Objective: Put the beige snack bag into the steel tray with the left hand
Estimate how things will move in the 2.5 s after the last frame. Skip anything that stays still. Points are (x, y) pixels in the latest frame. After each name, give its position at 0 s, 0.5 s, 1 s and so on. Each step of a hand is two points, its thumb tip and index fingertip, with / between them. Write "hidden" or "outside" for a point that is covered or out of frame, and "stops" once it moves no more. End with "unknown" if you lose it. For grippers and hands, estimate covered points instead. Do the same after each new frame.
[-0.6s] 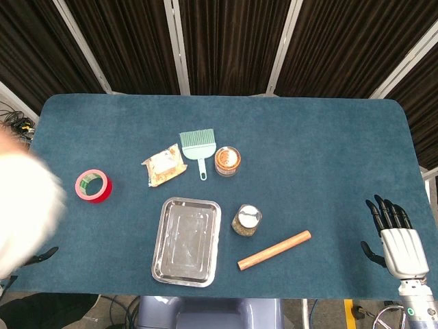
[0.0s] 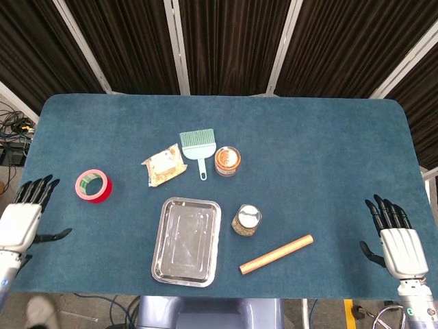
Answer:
beige snack bag: (164, 165) (164, 165) (164, 165) (166, 163) (168, 173) (177, 212)
left robot hand: (71, 230)/(59, 180) (109, 192)/(101, 147) (148, 182)/(146, 141) (162, 173)/(157, 155) (167, 183)/(162, 166) (172, 223)/(168, 204)
right robot hand: (361, 242)/(365, 200) (362, 243)/(368, 200) (363, 241)/(371, 199) (365, 243)/(374, 200) (368, 242)/(378, 200) (369, 241)/(378, 199)

